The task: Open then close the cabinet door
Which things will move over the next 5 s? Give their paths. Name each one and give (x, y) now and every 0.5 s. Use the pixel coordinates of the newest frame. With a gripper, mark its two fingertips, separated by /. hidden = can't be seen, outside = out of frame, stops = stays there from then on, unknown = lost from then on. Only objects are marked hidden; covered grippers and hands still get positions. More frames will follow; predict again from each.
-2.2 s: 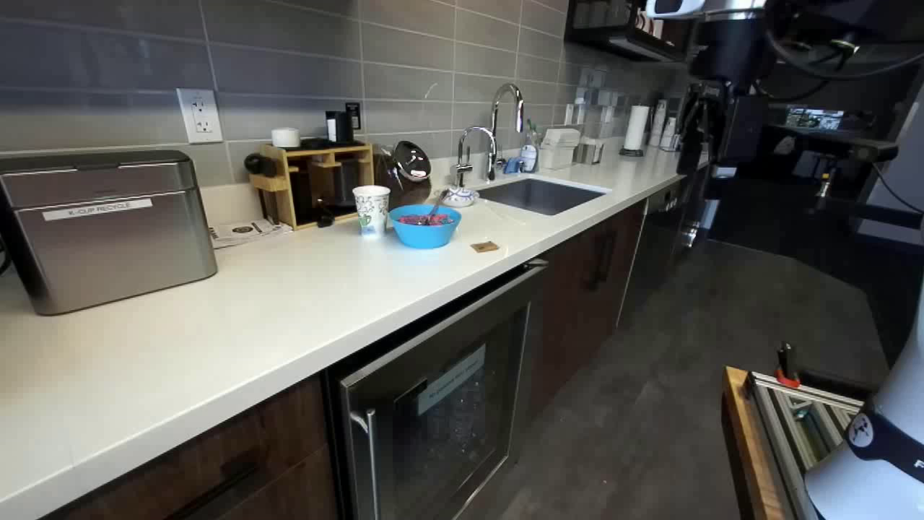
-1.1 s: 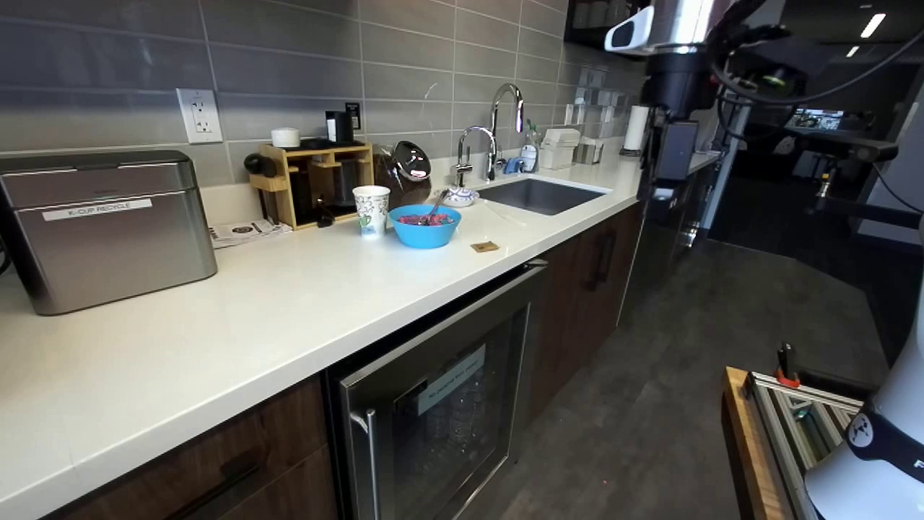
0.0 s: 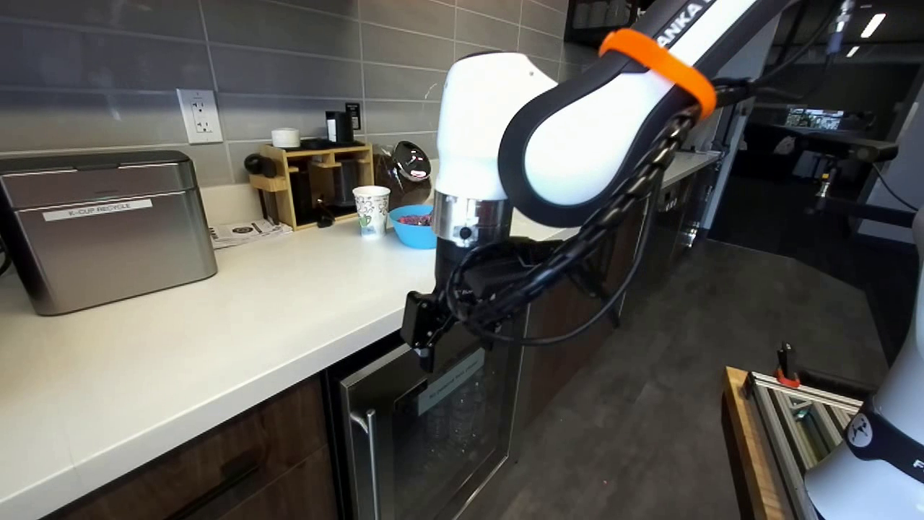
gripper: (483, 347)/(430, 367) (455, 377)/(399, 401) (450, 380)/(395, 403) (421, 397)/(367, 421) (398, 405)/(343, 432) (390, 405)/(340, 429) (379, 421)/(356, 432) (382, 425)/(357, 437) (375, 422)/(346, 431) (378, 419)/(356, 423) (376, 422)/(369, 423)

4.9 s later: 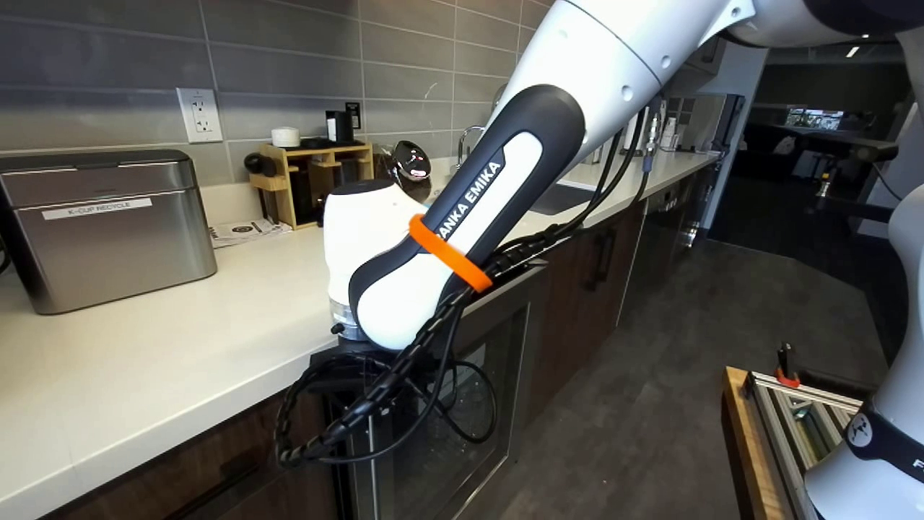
glass mini-fridge door: (440, 406) (440, 406) (447, 411) (470, 426) (489, 436) (507, 443) (511, 444) (525, 448) (540, 450) (554, 451) (561, 452)
gripper: (376, 422)/(369, 423) (377, 424)/(369, 425) (380, 428)/(373, 430) (445, 466)/(438, 470) (495, 482)/(490, 488) (540, 492)/(538, 499) (541, 492)/(539, 500) (565, 495)/(565, 503) (594, 499)/(596, 507) (613, 500)/(615, 509) (622, 501)/(625, 509)

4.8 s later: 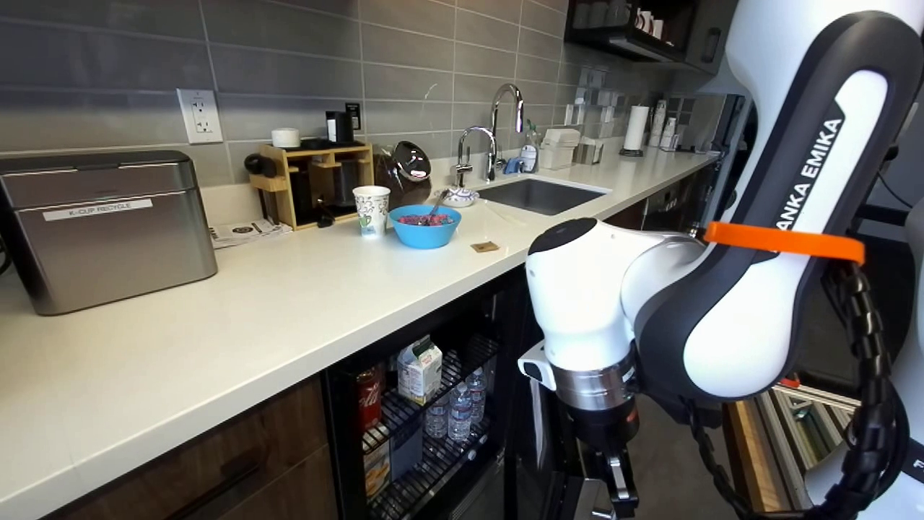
glass mini-fridge door: (560, 452) (563, 452) (563, 452) (560, 451) (556, 451) (529, 443) (497, 434) (467, 426) (457, 418) (448, 411) (440, 406)
gripper: (620, 501)/(622, 509) (623, 501)/(626, 509) (623, 501)/(626, 509) (623, 501)/(626, 509) (616, 500)/(618, 508) (573, 495)/(573, 503) (505, 480)/(502, 487) (435, 453)/(430, 459) (388, 426)/(381, 430) (378, 416)/(371, 419) (398, 403)/(370, 419)

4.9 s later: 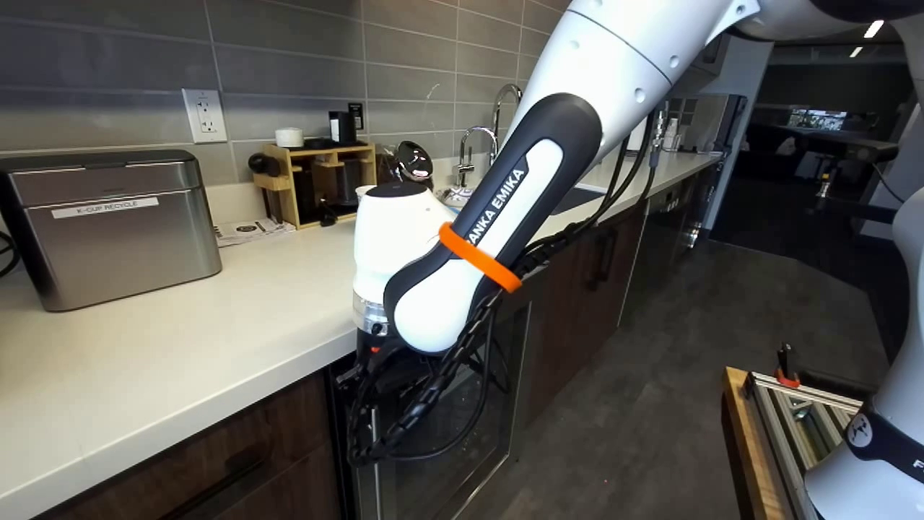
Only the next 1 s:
gripper: (391, 407)/(369, 417) (440, 398)/(406, 434) (519, 399)/(508, 444)

